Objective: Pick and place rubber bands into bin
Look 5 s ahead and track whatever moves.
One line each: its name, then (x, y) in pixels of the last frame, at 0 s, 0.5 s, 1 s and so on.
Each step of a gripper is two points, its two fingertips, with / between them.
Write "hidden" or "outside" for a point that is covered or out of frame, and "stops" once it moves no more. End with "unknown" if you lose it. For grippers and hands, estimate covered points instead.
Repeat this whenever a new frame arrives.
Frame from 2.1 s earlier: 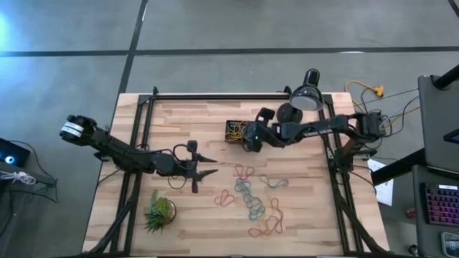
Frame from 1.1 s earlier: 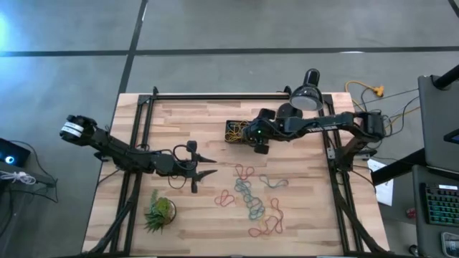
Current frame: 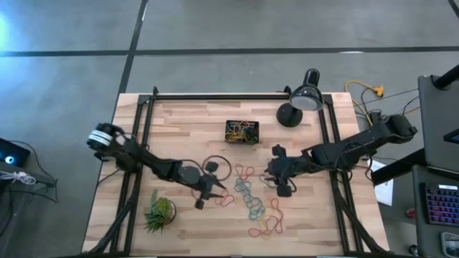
robot's left gripper: (226, 190)/(224, 196) (241, 194)/(238, 199) (245, 190)/(242, 196) (244, 188)/(241, 193) (242, 187)/(241, 191) (243, 185)/(243, 186) (247, 185)/(247, 185) (238, 177)/(238, 177) (232, 182)/(232, 182) (233, 183)/(233, 183) (237, 181)/(236, 185)
robot's right gripper: (265, 179)/(264, 172) (269, 186)/(269, 180) (271, 189)/(271, 185) (271, 187)/(271, 184) (271, 186)/(270, 183) stops

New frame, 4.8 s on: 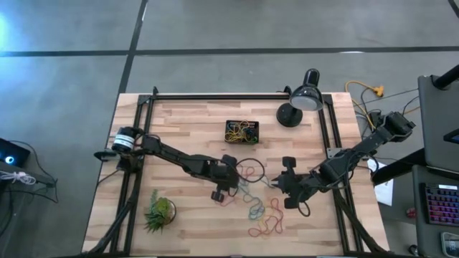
light teal rubber band: (243, 189) (244, 188) (246, 187) (245, 180) (243, 189) (244, 201) (242, 201) (240, 201) (229, 183) (227, 168) (235, 157)
teal rubber band: (240, 185) (242, 184) (243, 183) (243, 181) (242, 189) (242, 202) (241, 202) (240, 201) (243, 196) stops
robot's left gripper: (234, 181)/(233, 184) (237, 182)/(235, 186) (238, 181)/(238, 181) (240, 169)/(240, 169) (242, 190)/(242, 190) (240, 200)/(240, 200) (239, 198)/(239, 198) (237, 194)/(237, 194) (225, 179)/(225, 179) (220, 171)/(220, 171) (235, 150)/(235, 150)
robot's right gripper: (272, 184)/(272, 181) (272, 184)/(272, 181) (272, 184)/(272, 181) (273, 184)/(272, 181) (273, 184)/(273, 181) (267, 186)/(267, 184) (258, 197)/(258, 195) (248, 201)/(247, 199) stops

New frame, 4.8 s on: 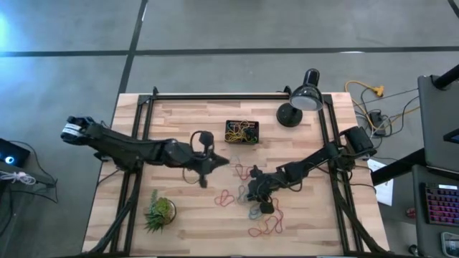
light teal rubber band: (234, 162) (236, 150) (239, 138) (240, 131) stops
teal rubber band: (243, 194) (243, 194) (243, 194) (243, 194) (243, 194) (243, 194) (243, 194) (243, 194) (245, 175) (248, 155) (243, 135)
robot's left gripper: (229, 159)/(229, 159) (241, 135)/(241, 135) (238, 123)/(238, 123) (234, 125)/(235, 129) (235, 128)/(236, 135) (229, 141)/(229, 149) (229, 149)/(229, 156) (227, 167)/(226, 175) (220, 179)/(219, 187) (224, 187)/(222, 195) (226, 192)/(224, 200)
robot's right gripper: (250, 199)/(249, 197) (249, 199)/(249, 197) (249, 199)/(248, 197) (249, 199)/(248, 197) (248, 199)/(248, 197) (248, 199)/(247, 197) (248, 200)/(247, 198) (247, 198)/(247, 198) (243, 186)/(243, 186) (244, 153)/(244, 152) (240, 126)/(240, 126)

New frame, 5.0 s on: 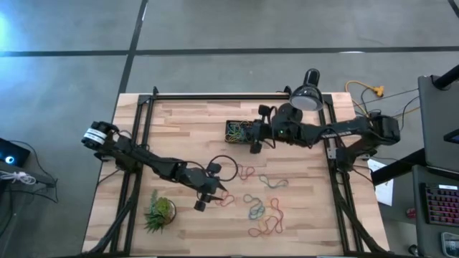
red rubber band: (224, 199) (224, 199) (224, 199) (224, 199) (224, 199) (224, 199) (225, 197) (228, 182) (234, 159) (237, 142) (238, 132)
robot's left gripper: (226, 192)/(224, 200) (226, 192)/(223, 199) (226, 192)/(223, 199) (225, 192)/(222, 199) (224, 191)/(221, 199) (226, 194)/(224, 201) (226, 195)/(226, 196) (236, 178)/(236, 178) (241, 149)/(241, 149) (240, 120)/(240, 120) (241, 124)/(241, 124)
robot's right gripper: (240, 126)/(240, 126) (238, 127)/(238, 127) (244, 138)/(244, 138) (241, 138)/(241, 133) (237, 153)/(236, 146) (250, 172)/(248, 165) (259, 179)/(259, 174) (262, 185)/(262, 181) stops

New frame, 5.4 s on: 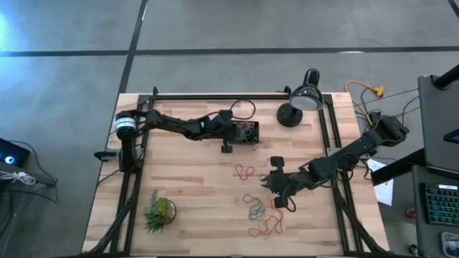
blue-teal rubber band: (273, 182) (273, 182) (273, 182) (273, 182) (273, 182) (272, 182) hidden hidden hidden (240, 134) hidden
robot's left gripper: (239, 131)/(239, 131) (240, 131)/(240, 133) (239, 133)/(239, 139) (231, 167)/(229, 174) (226, 183)/(224, 190) stops
robot's right gripper: (262, 185)/(262, 181) (262, 184)/(262, 181) (266, 182)/(266, 179) (267, 183)/(268, 178) (268, 186)/(270, 176) (262, 187)/(265, 178) (262, 179)/(262, 179) (248, 169)/(248, 169) (238, 144)/(238, 144) (240, 122)/(240, 122) (235, 117)/(235, 117)

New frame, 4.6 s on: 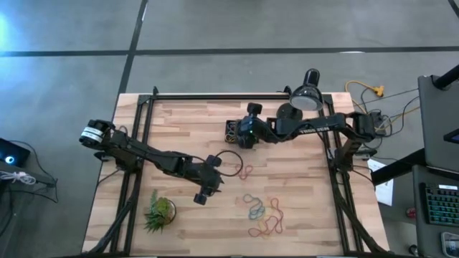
robot's left gripper: (224, 183)/(221, 190) (224, 183)/(221, 190) (224, 183)/(221, 190) (224, 183)/(222, 190) (225, 183)/(222, 190) (224, 183)/(222, 190) (224, 183)/(222, 190) (231, 183)/(229, 190) (243, 181)/(241, 187) (244, 176)/(243, 181) (241, 177)/(241, 178)
robot's right gripper: (240, 121)/(240, 121) (234, 116)/(234, 116) (236, 120)/(236, 120) (241, 131)/(241, 131) (243, 130)/(243, 129) (244, 135)/(244, 134) (244, 133)/(246, 127) (254, 148)/(254, 141) (268, 177)/(267, 171) (273, 184)/(273, 179) (273, 183)/(273, 179)

